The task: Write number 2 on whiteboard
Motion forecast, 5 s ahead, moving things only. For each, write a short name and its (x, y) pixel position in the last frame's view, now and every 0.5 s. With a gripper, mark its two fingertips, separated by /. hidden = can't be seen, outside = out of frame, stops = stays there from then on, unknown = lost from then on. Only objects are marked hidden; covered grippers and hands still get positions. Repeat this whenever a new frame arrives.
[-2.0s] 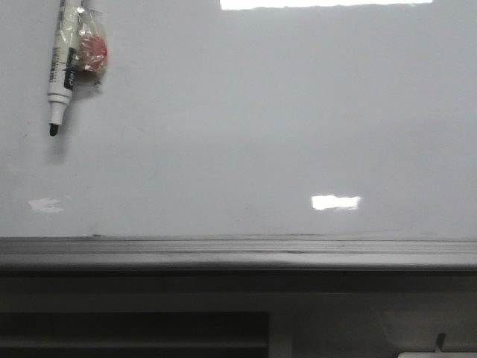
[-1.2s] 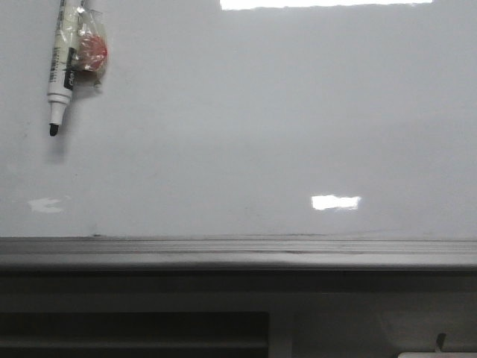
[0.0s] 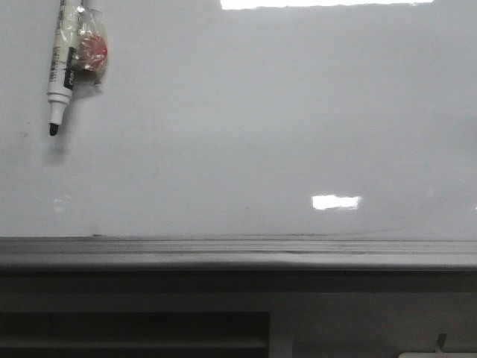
whiteboard marker with taped red magnet: (70, 57) (70, 57) (70, 57) (72, 55) (123, 53) (173, 51) (224, 48) (220, 18) (225, 3) (285, 4) (376, 14)
left gripper: outside outside (86, 41)/(36, 61) (79, 49)/(66, 55) (130, 50)/(116, 51) (181, 50)/(167, 46) (231, 51)/(218, 42) outside outside outside outside

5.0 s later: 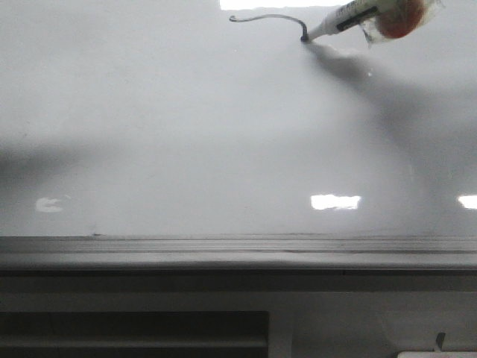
whiteboard marker with taped red magnet: (376, 13) (316, 103) (402, 69) (358, 43) (289, 42) (279, 40) (259, 45) (84, 20) (68, 25) (99, 39) (118, 48)
left gripper: outside outside outside outside (267, 11)/(255, 22) (295, 56)/(261, 46) (273, 59)/(248, 52) outside outside outside (142, 34)/(79, 63)
right gripper: outside (343, 71)/(362, 84) (443, 34)/(461, 54) (428, 4)/(443, 21) (361, 2)/(373, 12) (358, 0)/(373, 6) (357, 0)/(364, 8) outside outside outside outside

